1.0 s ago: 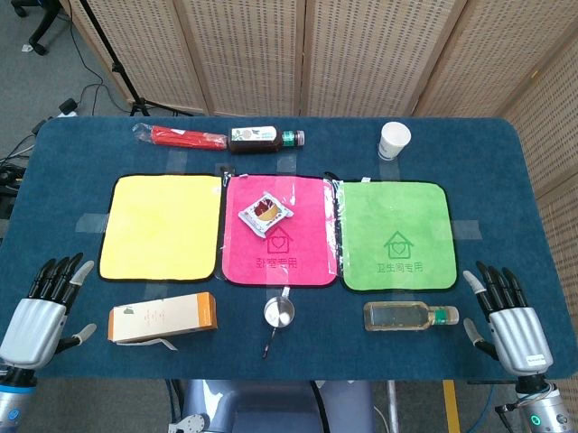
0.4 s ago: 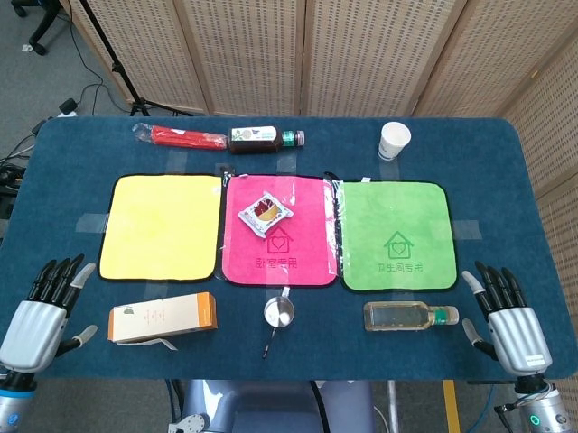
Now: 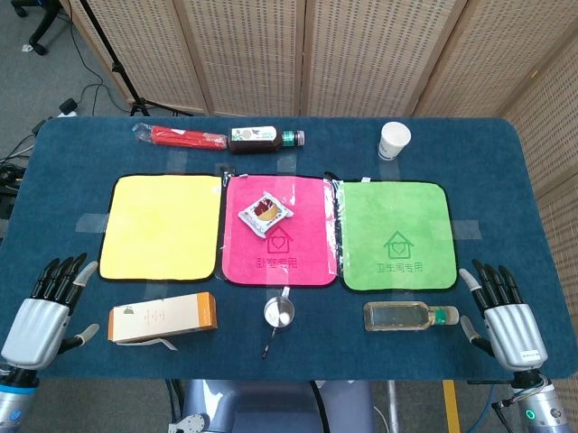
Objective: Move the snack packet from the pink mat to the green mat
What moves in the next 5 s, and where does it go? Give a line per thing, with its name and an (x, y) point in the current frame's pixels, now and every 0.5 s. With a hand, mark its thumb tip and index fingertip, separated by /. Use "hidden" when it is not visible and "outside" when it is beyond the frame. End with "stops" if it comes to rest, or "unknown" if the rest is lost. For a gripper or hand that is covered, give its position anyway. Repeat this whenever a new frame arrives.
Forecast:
white snack packet: (266, 214) (266, 214) (266, 214) (266, 214) (266, 214) (266, 214) (266, 214) (266, 214) (268, 213) (273, 210) (292, 208)
left robot hand: (97, 326)/(96, 263) (95, 322)/(92, 259) (93, 318)/(88, 255) (95, 316)/(91, 253) (94, 312)/(89, 249) (97, 311)/(93, 248) (100, 312)/(99, 249) (103, 313)/(103, 250) (107, 316)/(110, 254) (110, 319)/(115, 257) (110, 319)/(114, 257)
right robot hand: (463, 318)/(461, 271) (448, 305)/(441, 260) (363, 249)/(348, 208) (302, 236)/(290, 201) (261, 231)/(242, 210) (254, 233)/(232, 213) (253, 228)/(231, 211) (251, 226)/(228, 208) (259, 220)/(237, 203) (274, 215)/(253, 198) (291, 211)/(273, 195)

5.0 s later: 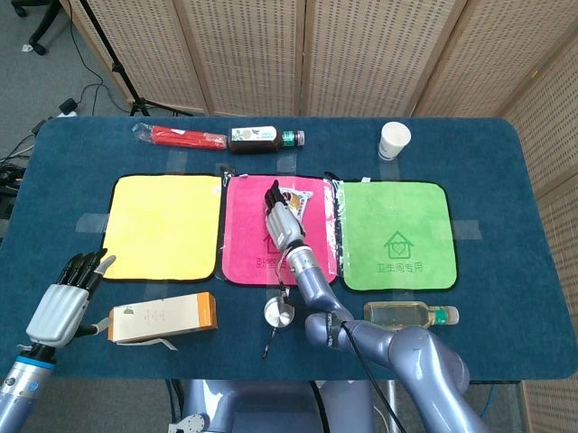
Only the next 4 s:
white snack packet: (292, 208) (313, 204) (332, 201) (349, 205) (368, 211) (376, 214) stops
right robot hand: (291, 211)/(273, 195) (313, 207)/(296, 189) (332, 204)/(318, 187) (349, 206)/(338, 188) (369, 209)/(359, 190) (372, 209)/(362, 188) (352, 217)/(337, 185) (390, 249)/(377, 211) (438, 294)/(431, 255)

